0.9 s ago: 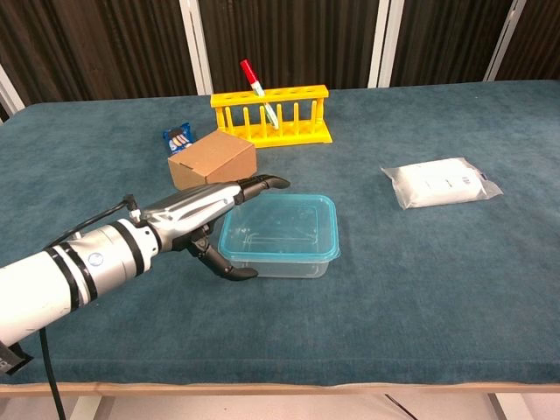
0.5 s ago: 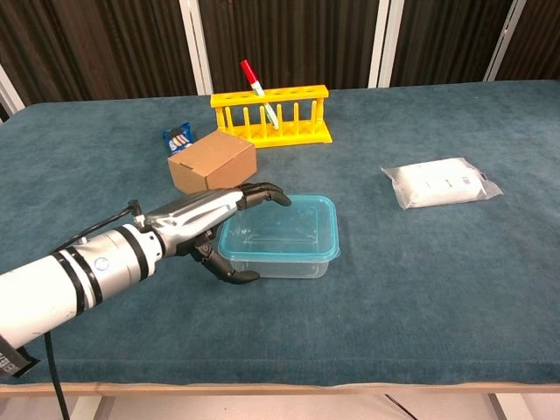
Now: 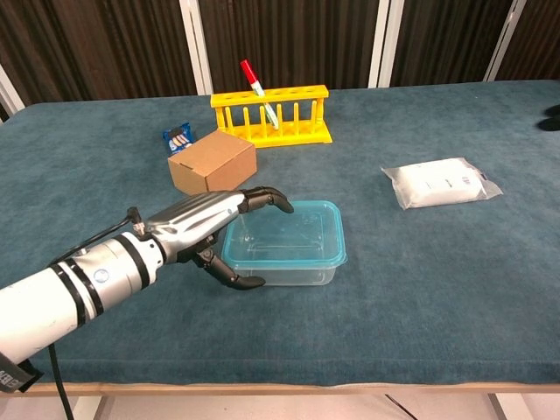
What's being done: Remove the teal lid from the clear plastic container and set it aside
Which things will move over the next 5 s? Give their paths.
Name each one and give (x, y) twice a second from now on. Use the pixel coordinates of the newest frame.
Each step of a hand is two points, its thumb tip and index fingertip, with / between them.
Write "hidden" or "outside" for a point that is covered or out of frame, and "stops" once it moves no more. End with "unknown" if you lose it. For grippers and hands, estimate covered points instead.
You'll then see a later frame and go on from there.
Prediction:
teal plastic lid: (283, 234) (282, 241) (280, 241) (279, 242) (277, 242) (276, 240) (270, 240) (269, 242) (269, 232) (278, 209) (313, 181)
clear plastic container: (283, 246) (282, 253) (280, 254) (279, 255) (277, 255) (276, 254) (271, 254) (271, 261) (271, 254) (266, 239) (253, 234)
left robot hand: (263, 282)/(292, 211) (261, 290)/(291, 217) (259, 291)/(289, 218) (258, 291)/(288, 219) (256, 291)/(286, 220) (254, 292)/(284, 220) (249, 293)/(279, 220) (248, 298)/(279, 223) (250, 290)/(281, 211) (233, 263)/(263, 166) (198, 234)/(225, 147)
right robot hand: (558, 214)/(538, 126) (412, 264)/(383, 220) (339, 279)/(328, 253) (326, 282)/(317, 257) (320, 281)/(314, 255) (319, 271)/(314, 245) (311, 258)/(305, 230) (295, 262)/(289, 239) (293, 265)/(311, 252) (300, 250)/(326, 240) (333, 214)/(365, 205)

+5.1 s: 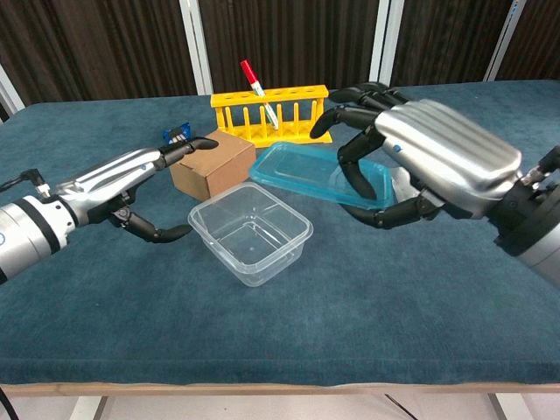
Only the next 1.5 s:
teal plastic lid: (321, 175) (434, 170) (435, 244) (428, 260)
left robot hand: (191, 228)/(217, 144) (149, 213)/(181, 132) (119, 224)/(151, 136) (0, 236)/(36, 146)
right robot hand: (341, 206)/(374, 197) (449, 193)/(481, 188) (475, 280)/(412, 184) outside

